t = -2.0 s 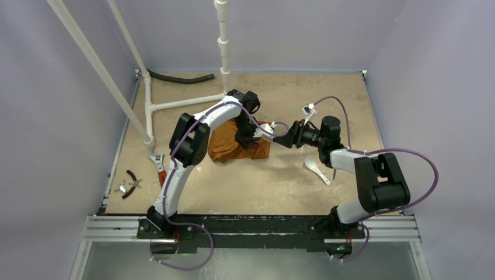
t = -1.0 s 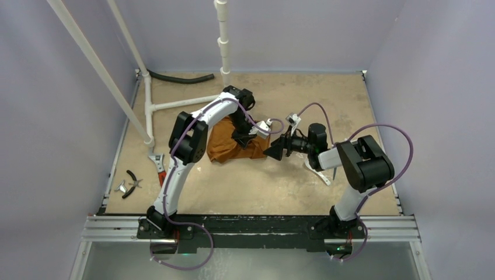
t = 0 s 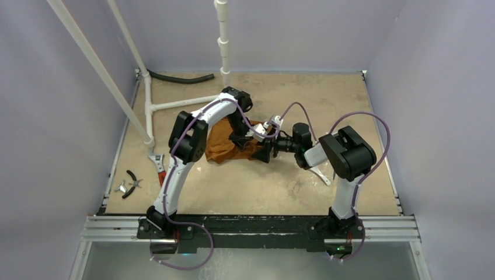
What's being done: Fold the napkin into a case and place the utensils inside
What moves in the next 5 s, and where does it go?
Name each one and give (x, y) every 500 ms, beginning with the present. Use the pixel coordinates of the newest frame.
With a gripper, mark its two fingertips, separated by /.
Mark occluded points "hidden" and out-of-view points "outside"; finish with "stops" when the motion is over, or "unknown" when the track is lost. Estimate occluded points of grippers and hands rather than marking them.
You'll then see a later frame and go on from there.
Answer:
left gripper: (238, 149)/(244, 149) (239, 150)/(245, 149) (239, 151)/(245, 150) (240, 144)/(246, 144) (237, 138)/(242, 138) (231, 132)/(236, 133) (225, 127)/(230, 128) (224, 121)/(230, 121) (231, 148)/(241, 147) (226, 146)/(236, 145) (214, 134)/(224, 131)
right gripper: (252, 156)/(261, 144) (252, 156)/(259, 145) (251, 155)/(258, 147) (251, 153)/(255, 148) (251, 148)/(254, 145) (251, 142)/(254, 139) (252, 137)/(255, 134) (257, 136)/(259, 134) (263, 140)/(265, 136) (263, 140)/(265, 136) (258, 138)/(261, 135)

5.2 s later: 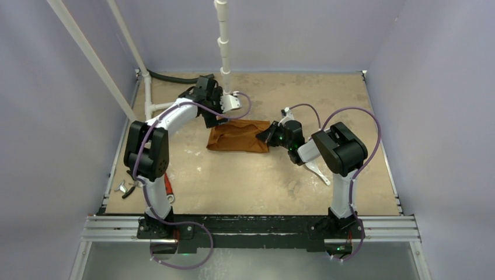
brown cloth napkin: (239, 136) (239, 136) (239, 136) (240, 136) (240, 135) (241, 144) (241, 154) stops
left gripper: (209, 128)/(219, 125) (209, 135)/(219, 133) (209, 143)/(219, 141) (207, 137)/(218, 134) (206, 128)/(216, 123) (205, 129)/(217, 124) (216, 149)/(228, 146) (233, 173)/(243, 172) (241, 183)/(250, 181) (240, 182)/(249, 180) (237, 181)/(245, 179)
right gripper: (256, 137)/(258, 135) (256, 137)/(258, 135) (256, 137)/(258, 135) (258, 133)/(261, 132) (260, 128)/(264, 129) (262, 144)/(265, 146) (263, 159)/(266, 159) (264, 164)/(266, 160) (265, 171)/(267, 167) stops

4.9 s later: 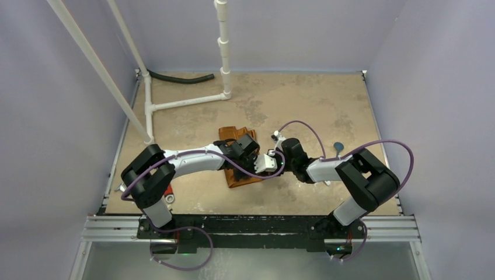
brown cloth napkin: (241, 157) (241, 160) (241, 160) (241, 161) (241, 161) (241, 161) (241, 161) (243, 160) (248, 162) (253, 164) (249, 166)
left gripper: (237, 180)/(245, 179) (232, 188)/(240, 188) (233, 191)/(241, 190) (225, 165)/(233, 164) (221, 147)/(227, 145) (225, 155)/(231, 153) (228, 173)/(234, 174) (222, 182)/(228, 184) (217, 176)/(222, 180) (220, 176)/(226, 179) (217, 163)/(223, 163)
right gripper: (264, 172)/(265, 168) (263, 168)/(265, 165) (260, 159)/(263, 156) (253, 154)/(256, 153) (247, 146)/(250, 148) (243, 134)/(247, 135) (232, 131)/(236, 133) (232, 136)/(236, 137) (248, 139)/(251, 141) (260, 137)/(263, 139) (255, 147)/(259, 149)

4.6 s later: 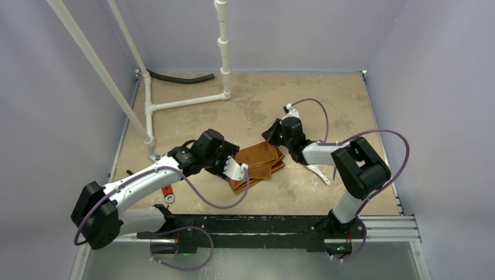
brown cloth napkin: (254, 165) (248, 167) (248, 168) (248, 169) (247, 169) stops
left gripper: (221, 176)/(227, 179) (216, 158)/(222, 157) (216, 164)/(222, 163) (215, 169)/(221, 167) (214, 169)/(219, 169) (209, 163)/(216, 163) (215, 191)/(222, 192) (221, 192)/(227, 192) (225, 191)/(231, 189) (225, 186)/(230, 182) (220, 188)/(226, 184)
right gripper: (262, 135)/(265, 138) (253, 151)/(256, 153) (248, 157)/(251, 159) (244, 159)/(247, 161) (244, 145)/(247, 149) (241, 149)/(245, 152) (232, 155)/(235, 157) (234, 159)/(237, 160) (236, 161)/(239, 162) (239, 160)/(242, 162) (243, 153)/(250, 147)

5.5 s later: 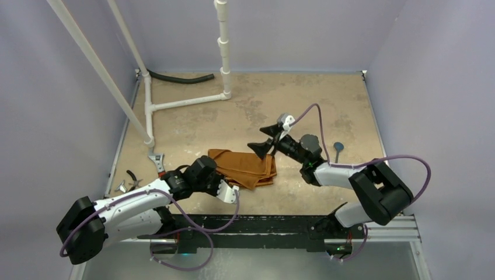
left gripper: (216, 191)/(221, 187) (214, 184)/(219, 182) (213, 183)/(218, 182) (213, 182)/(219, 181) (213, 182)/(219, 180) (213, 181)/(218, 180) (211, 180)/(216, 178) (210, 175)/(219, 171) (210, 171)/(218, 167) (209, 167)/(215, 164) (208, 165)/(214, 163)
right gripper: (247, 145)/(260, 129) (239, 180)/(246, 158) (237, 188)/(238, 165) (235, 188)/(236, 166) (234, 185)/(233, 165) (232, 180)/(232, 166) (233, 179)/(233, 170) (230, 178)/(232, 173) (228, 175)/(229, 172) (225, 172)/(227, 170) (225, 170)/(227, 167)

